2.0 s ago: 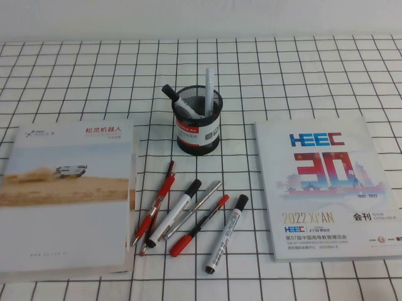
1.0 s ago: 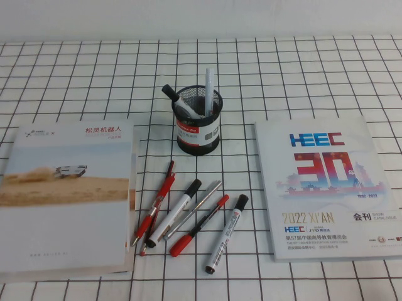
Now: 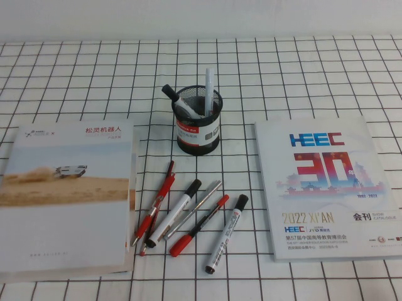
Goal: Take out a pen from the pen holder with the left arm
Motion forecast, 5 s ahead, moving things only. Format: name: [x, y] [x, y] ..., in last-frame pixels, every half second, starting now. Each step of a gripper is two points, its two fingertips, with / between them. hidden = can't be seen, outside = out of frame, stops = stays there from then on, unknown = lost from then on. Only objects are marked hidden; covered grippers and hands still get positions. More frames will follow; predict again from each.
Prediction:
black robot gripper: outside outside outside outside [12, 129]/[41, 127] [68, 115]/[96, 113] [124, 100]/[152, 99] [149, 92]/[175, 91] [153, 89]/[177, 86] [158, 85]/[179, 81] [162, 81]/[180, 78]

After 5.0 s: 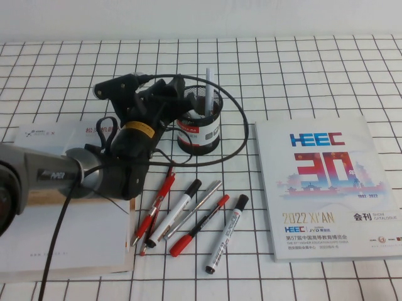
white marker with black cap: [190, 112] [191, 111] [193, 106] [170, 95] [154, 115] [171, 173] [196, 199] [215, 218] [215, 212] stops
slim white pen: [209, 103] [209, 103] [211, 104] [197, 106] [187, 107] hidden hidden [190, 105] [190, 105] hidden [190, 105]
printed white marker with black cap: [227, 234] [227, 234] [227, 234] [227, 234] [227, 234] [225, 233] [222, 231] [219, 229] stops
black robot gripper: [162, 81]/[180, 78] [169, 81]/[182, 78] [178, 73]/[187, 71] [163, 58]/[173, 59] [159, 78]/[168, 81] [184, 141]/[194, 146] [212, 169]/[222, 175] [234, 191]/[245, 199] [232, 178]/[250, 191] [227, 142]/[246, 158] [178, 131]/[196, 138]

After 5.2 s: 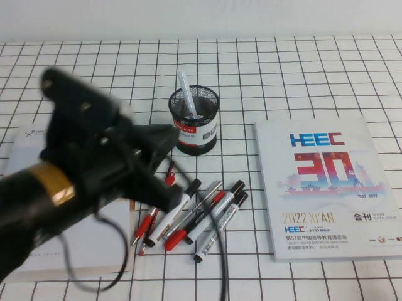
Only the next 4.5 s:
black robot gripper: [159, 127]/[176, 130] [107, 179]/[117, 184] [56, 198]/[67, 202] [5, 217]/[16, 220] outside outside outside outside outside outside

